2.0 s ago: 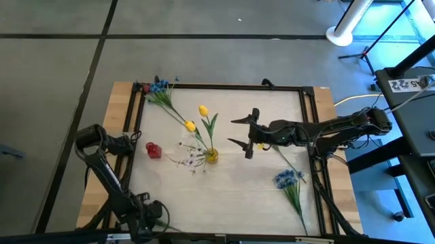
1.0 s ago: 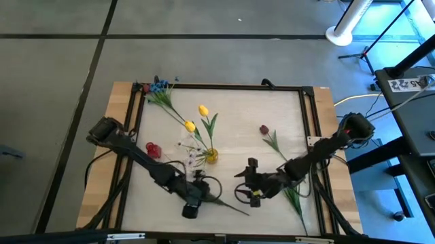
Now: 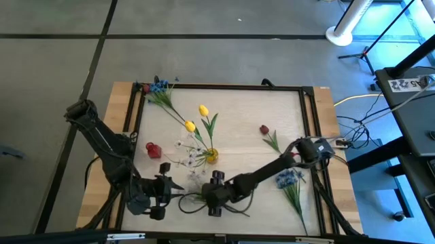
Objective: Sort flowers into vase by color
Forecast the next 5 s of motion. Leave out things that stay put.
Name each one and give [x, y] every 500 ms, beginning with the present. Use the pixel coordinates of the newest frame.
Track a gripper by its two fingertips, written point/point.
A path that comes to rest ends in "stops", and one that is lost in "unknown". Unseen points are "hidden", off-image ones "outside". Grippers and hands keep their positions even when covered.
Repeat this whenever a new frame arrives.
white flower bunch: [207, 195] [203, 195] [197, 217] [198, 207] [203, 176] [208, 146] [208, 135] [205, 138] stops
robot's left gripper: [184, 190]/[183, 195] [184, 183]/[184, 188] [170, 177]/[170, 182] [176, 173]/[177, 178] [181, 163]/[182, 167] [180, 152]/[181, 156] [176, 141]/[177, 145] [167, 122]/[171, 126] [156, 106]/[163, 109] [144, 95]/[152, 95] [159, 93]/[165, 91]
robot's right gripper: [205, 199]/[207, 188] [209, 194]/[209, 193] [204, 215]/[204, 215] [228, 207]/[228, 207] [237, 162]/[237, 162] [215, 137]/[215, 137] [208, 137]/[208, 137] [207, 140]/[208, 137] [210, 150]/[214, 137] [218, 144]/[226, 127] [228, 153]/[234, 136]

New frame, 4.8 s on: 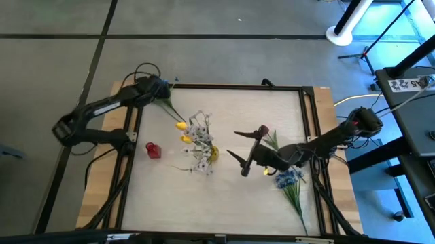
blue flower bunch: [164, 95] [164, 95] [168, 95] [163, 84] [161, 98] [161, 114] [160, 114] [160, 113] [161, 120] [162, 126] [162, 135]
robot's left gripper: [149, 93]/[157, 92] [159, 94]/[165, 92] [169, 98]/[170, 97] [162, 83]/[162, 83] [158, 103]/[158, 103] [154, 121]/[154, 121] [155, 124]/[155, 124] [154, 116]/[154, 116] [158, 119]/[158, 119] [158, 127]/[159, 128] [161, 142]/[161, 143]
robot's right gripper: [227, 150]/[234, 132] [228, 154]/[234, 138] [229, 155]/[234, 139] [233, 164]/[238, 146] [234, 164]/[239, 146] [234, 164]/[239, 146] [234, 167]/[238, 148] [234, 169]/[237, 150] stops

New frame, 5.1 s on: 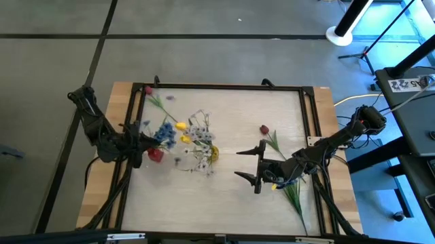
robot's left gripper: [160, 142]/[160, 143] [153, 141]/[154, 145] [145, 145]/[146, 149] [139, 146]/[141, 149] [128, 153]/[131, 154] [136, 136]/[137, 137] [134, 92]/[134, 93] [141, 96]/[142, 96] [158, 78]/[159, 78] [146, 42]/[146, 42] [149, 59]/[150, 59]
robot's right gripper: [234, 172]/[236, 154] [234, 172]/[236, 154] [234, 169]/[236, 151] [234, 163]/[237, 145] [235, 162]/[238, 145] [234, 161]/[238, 144] [234, 161]/[238, 144] [231, 157]/[234, 140] [229, 152]/[233, 134] [230, 151]/[235, 134] [231, 152]/[236, 135]

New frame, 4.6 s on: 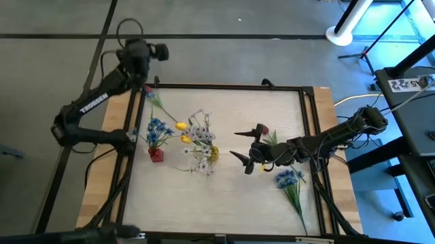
red tulip: [158, 103] [158, 103] [158, 103] [158, 103] [158, 103] [158, 103] [161, 102] [169, 93] [156, 90] [146, 91] [141, 121]
robot's left gripper: [144, 40]/[144, 40] [150, 63]/[151, 63] [157, 83]/[162, 82] [159, 105]/[165, 104] [163, 108]/[168, 106] [156, 108]/[161, 106] [160, 108]/[161, 108] [174, 95]/[174, 95] [156, 95]/[156, 95] [150, 97]/[150, 97] [147, 124]/[147, 124]
robot's right gripper: [230, 151]/[235, 134] [232, 152]/[236, 136] [234, 159]/[237, 142] [237, 164]/[238, 148] [237, 164]/[238, 147] [239, 164]/[240, 147] [240, 164]/[240, 148] [239, 162]/[241, 146] [235, 162]/[237, 145] [234, 160]/[237, 144] [233, 158]/[237, 141]

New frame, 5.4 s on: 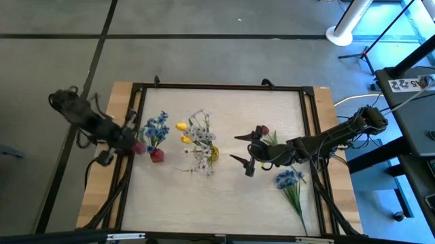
red tulip: [141, 147] [157, 150] [157, 142] [158, 132] [160, 130] [160, 135] [163, 133] stops
robot's left gripper: [144, 149]/[144, 149] [160, 151]/[160, 151] [160, 142]/[160, 142] [160, 133]/[160, 133] [163, 137]/[163, 137] [155, 137]/[154, 141] [137, 135]/[134, 140] [144, 170]/[141, 173] [142, 189]/[141, 191] [144, 177]/[145, 179] [150, 166]/[151, 167]
robot's right gripper: [230, 154]/[235, 138] [229, 151]/[235, 135] [229, 151]/[235, 135] [230, 151]/[235, 135] [230, 151]/[235, 135] [230, 151]/[235, 135] [229, 151]/[235, 135] [230, 155]/[234, 138] [230, 155]/[234, 138] [230, 158]/[234, 141] [238, 164]/[242, 148]

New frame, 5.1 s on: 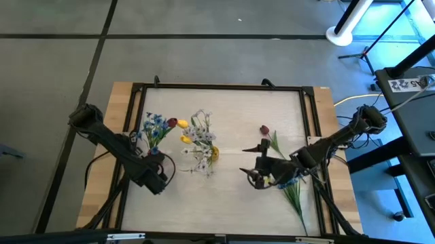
blue flower bunch: [154, 131] [154, 127] [155, 119] stops
red tulip: [165, 131] [165, 127] [165, 114] [164, 112] stops
red tulip: [276, 146] [276, 146] [276, 146] [276, 146] [276, 146] [276, 146] [271, 140] [257, 150] [237, 178] [215, 204] [207, 191]
red vase: [156, 157] hidden hidden hidden [158, 143] stops
robot's left gripper: [151, 165]/[153, 166] [161, 159]/[163, 160] [165, 148]/[166, 150] [166, 147]/[167, 148] [163, 161]/[164, 163] [178, 180]/[177, 182] [173, 172]/[173, 174] [171, 155]/[171, 157] [187, 180]/[185, 190] [207, 196]/[205, 207] [211, 182]/[211, 189]
robot's right gripper: [239, 168]/[242, 151] [243, 177]/[244, 159] [243, 177]/[244, 159] [243, 177]/[245, 159] [249, 149]/[257, 137] [267, 139]/[275, 131] [266, 137]/[266, 137] [237, 120]/[237, 119] [231, 192]/[231, 191] [205, 207]/[205, 206] [200, 192]/[200, 190]

